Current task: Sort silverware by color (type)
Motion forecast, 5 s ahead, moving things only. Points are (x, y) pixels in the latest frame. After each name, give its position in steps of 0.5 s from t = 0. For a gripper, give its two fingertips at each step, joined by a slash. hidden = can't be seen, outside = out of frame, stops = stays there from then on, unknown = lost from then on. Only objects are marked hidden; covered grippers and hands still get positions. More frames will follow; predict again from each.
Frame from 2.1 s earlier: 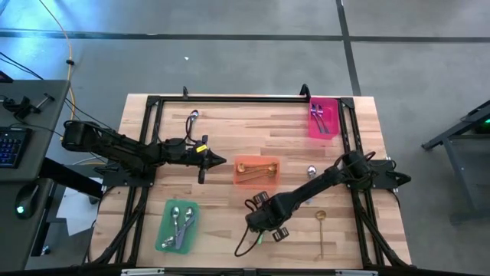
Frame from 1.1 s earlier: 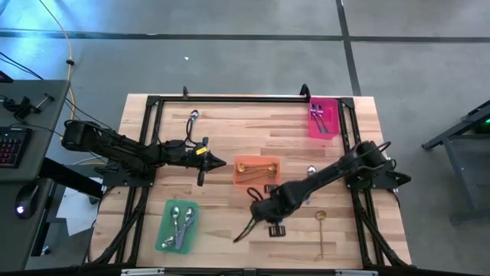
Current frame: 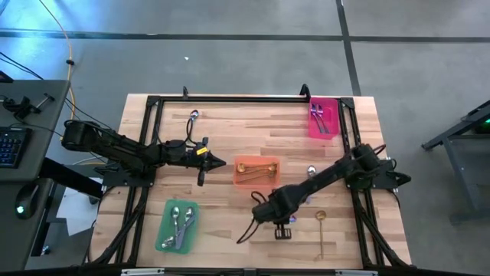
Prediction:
iridescent metal spoon: (279, 220) (294, 180) (309, 140) (318, 116) stops
gray-handled silver spoon: (310, 184) (310, 184) (310, 184) (310, 184) (310, 184) (310, 184) (310, 184) (310, 184) (309, 183) (307, 182) (301, 179)
robot's right gripper: (280, 220)/(280, 220) (291, 174)/(291, 174) (313, 120)/(313, 120) (326, 118)/(326, 118) (324, 119)/(324, 119) (323, 122)/(325, 121) (316, 124)/(317, 124) (308, 163)/(310, 162) (308, 176)/(315, 175) (307, 174)/(307, 173) (299, 174)/(299, 174)

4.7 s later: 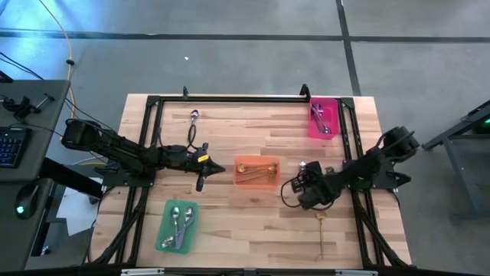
gray-handled silver spoon: (304, 180) (299, 178) (283, 180) (271, 176) (262, 185) (261, 186) (259, 186) (254, 185) (237, 191) (211, 208) (184, 226)
robot's left gripper: (225, 170)/(225, 170) (225, 172)/(225, 172) (226, 177)/(225, 181) (242, 179)/(241, 185) (256, 180)/(254, 189) (263, 184)/(258, 194) (267, 188)/(266, 192) (265, 188)/(264, 190) (245, 190)/(244, 192) (198, 210)/(198, 211) (178, 222)/(179, 223)
robot's right gripper: (304, 173)/(304, 173) (297, 174)/(297, 174) (282, 175)/(282, 175) (269, 172)/(269, 172) (259, 181)/(259, 181) (257, 182)/(257, 182) (257, 182)/(257, 182) (258, 180)/(260, 177) (262, 173)/(264, 170) (261, 172)/(261, 172) (261, 174)/(261, 174)

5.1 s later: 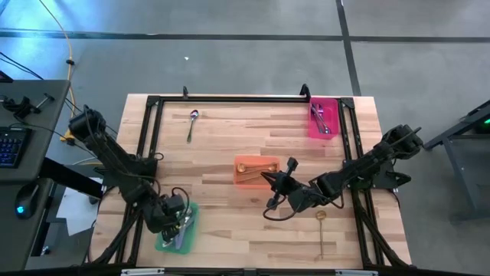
gold spoon: (322, 232) (322, 232) (322, 232) (322, 232) (322, 232) (322, 232) (322, 232) (322, 232) (321, 232) (321, 231) (305, 217)
robot's left gripper: (178, 225)/(179, 226) (179, 223)/(180, 228) (186, 228)/(185, 233) (210, 221)/(209, 224) (220, 200)/(220, 200) (220, 190)/(220, 190) stops
robot's right gripper: (261, 174)/(261, 174) (261, 174)/(261, 174) (262, 174)/(262, 174) (263, 182)/(263, 182) (270, 188)/(270, 188) (293, 205)/(293, 205) (313, 219)/(314, 219) (321, 223)/(326, 221) (320, 225)/(326, 223) (321, 222)/(323, 221) (316, 219)/(316, 219)

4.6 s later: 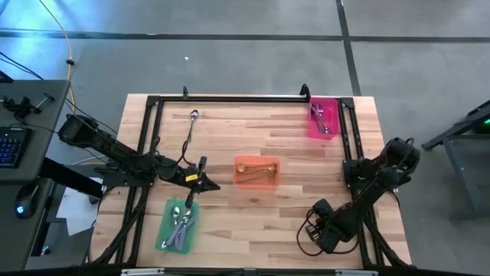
gold spoon: (321, 231) (302, 214) (283, 196) (266, 182) (261, 179) (256, 176) (253, 174) stops
robot's left gripper: (221, 189)/(221, 189) (221, 188)/(221, 189) (221, 188)/(221, 189) (221, 188)/(221, 189) (221, 188)/(221, 189) (222, 184)/(222, 184) (222, 179)/(222, 179) (215, 144)/(215, 144) (194, 123)/(199, 126) (189, 122)/(194, 126) (192, 126)/(194, 128)
robot's right gripper: (320, 222)/(321, 221) (315, 218)/(315, 218) (290, 211)/(290, 211) (257, 177)/(257, 177) (252, 167)/(252, 167) (251, 166)/(252, 162) (250, 174)/(250, 174) (258, 158)/(258, 158) stops

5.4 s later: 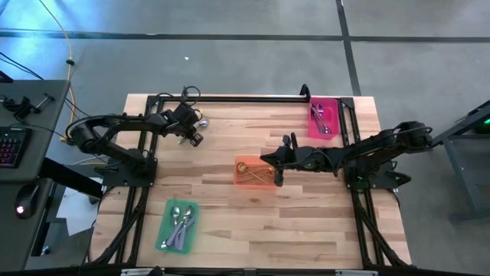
iridescent metal spoon: (194, 131) (211, 133) (213, 141) (215, 143) (218, 144) (221, 142) (246, 132) hidden hidden hidden hidden
robot's left gripper: (195, 130)/(195, 130) (210, 133)/(210, 133) (215, 142)/(215, 142) (217, 145)/(217, 145) (221, 145)/(221, 145) (223, 146)/(223, 147) (219, 148)/(218, 152) (217, 152)/(217, 154) stops
robot's right gripper: (260, 158)/(260, 158) (259, 158)/(259, 157) (230, 160)/(232, 153) (211, 155)/(214, 146) (211, 149)/(212, 146) (213, 150)/(213, 149) (235, 141)/(236, 141) (302, 127)/(302, 127) (325, 125)/(325, 125) (325, 124)/(327, 123) (321, 118)/(323, 117)

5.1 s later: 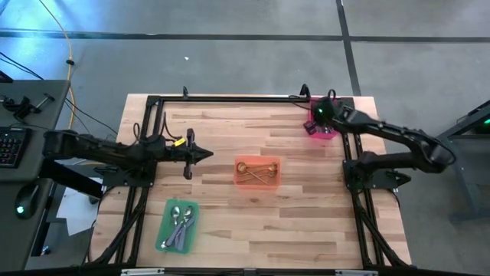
robot's left gripper: (214, 154)/(214, 154) (208, 154)/(208, 154) (202, 154)/(202, 154) (195, 155)/(195, 155) (192, 157)/(192, 157) (193, 154)/(193, 154) stops
robot's right gripper: (317, 115)/(318, 115) (288, 136)/(288, 136) (292, 148)/(292, 148) (304, 148)/(304, 148) (310, 146)/(310, 146) (309, 144)/(309, 144) (311, 139)/(311, 139) (311, 139)/(311, 139) (315, 128)/(315, 128) stops

